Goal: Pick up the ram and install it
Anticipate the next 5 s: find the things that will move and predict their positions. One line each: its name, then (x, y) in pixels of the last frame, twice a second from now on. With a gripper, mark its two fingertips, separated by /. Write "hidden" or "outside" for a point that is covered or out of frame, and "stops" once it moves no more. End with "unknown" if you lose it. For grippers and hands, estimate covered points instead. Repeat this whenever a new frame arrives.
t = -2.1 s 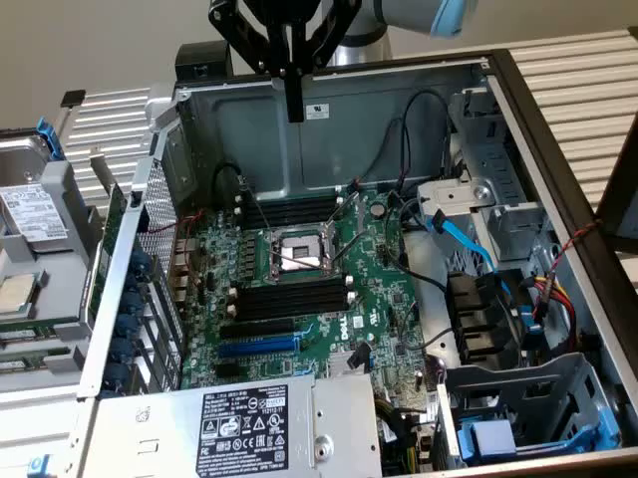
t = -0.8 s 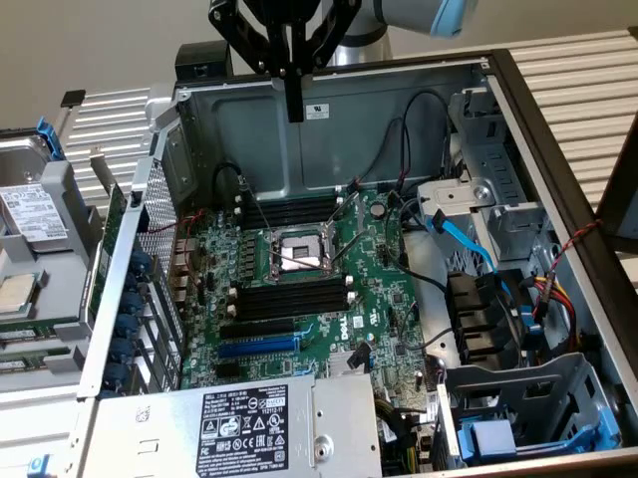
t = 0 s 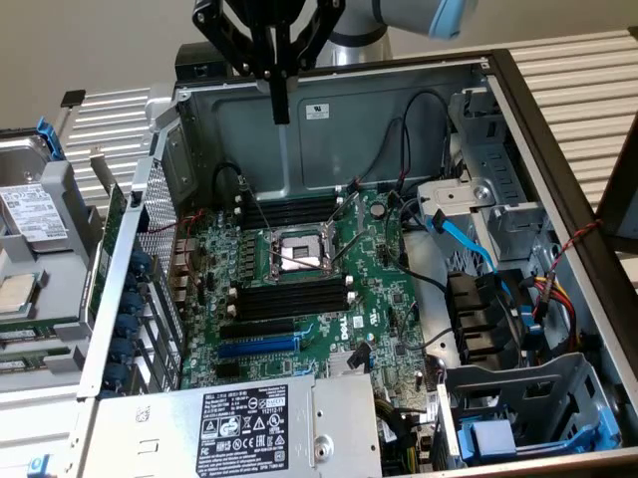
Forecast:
black two-finger gripper: (278, 123)/(286, 123) (255, 127)/(263, 127) (232, 131)/(240, 130) (209, 135)/(217, 134) (185, 139)/(193, 138) (160, 143)/(168, 142) (135, 147)/(144, 146) (110, 151)/(119, 150) (85, 155)/(94, 154) (60, 160)/(69, 158) outside

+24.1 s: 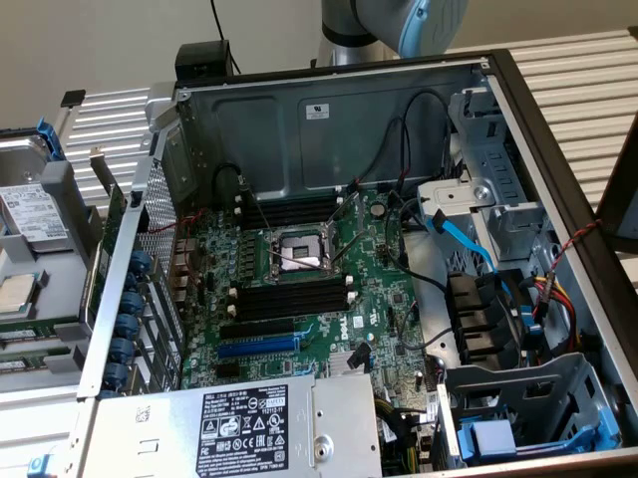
black two-finger gripper: outside outside outside outside (0, 310)/(5, 284) (0, 312)/(6, 285) (2, 317)/(9, 290) (5, 324)/(12, 297) (8, 333)/(15, 305) (11, 342)/(18, 313) (15, 350)/(22, 321)

